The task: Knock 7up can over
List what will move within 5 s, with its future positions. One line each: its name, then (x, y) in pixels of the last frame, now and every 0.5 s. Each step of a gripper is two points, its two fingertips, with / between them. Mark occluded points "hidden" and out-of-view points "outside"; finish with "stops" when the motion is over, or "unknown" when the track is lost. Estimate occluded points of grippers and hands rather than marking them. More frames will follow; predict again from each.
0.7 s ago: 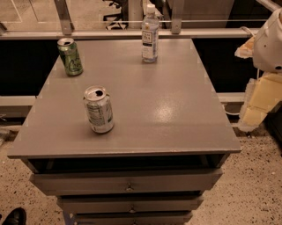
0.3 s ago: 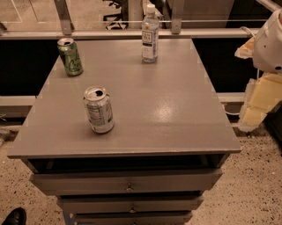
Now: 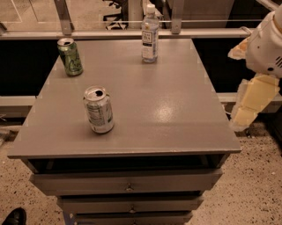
silver 7up can: (99, 110) (99, 110) (99, 110) (99, 110) (99, 110) (99, 110) (99, 110) (101, 105) (111, 95) (124, 90) (133, 101)
robot gripper with yellow fingers: (236, 128)/(230, 55) (200, 132)/(199, 66) (166, 134)/(170, 73) (133, 136)/(141, 79) (109, 138)/(122, 82) (93, 138)/(109, 86) (82, 134)/(98, 91) (84, 119)/(99, 91) (96, 107)/(107, 84) (113, 104)/(118, 80) (127, 118)/(125, 91)

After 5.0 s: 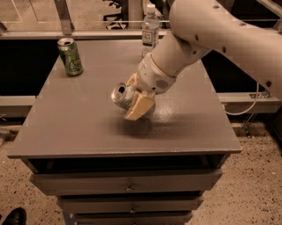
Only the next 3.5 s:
silver 7up can: (133, 101) (133, 107) (134, 112) (135, 117) stops
robot gripper with yellow fingers: (127, 118)/(125, 91) (130, 125)/(125, 97) (134, 134)/(123, 100) (138, 145)/(119, 101) (141, 149)/(116, 96) (148, 142)/(125, 89) (163, 128)/(148, 75) (177, 116)/(167, 65)

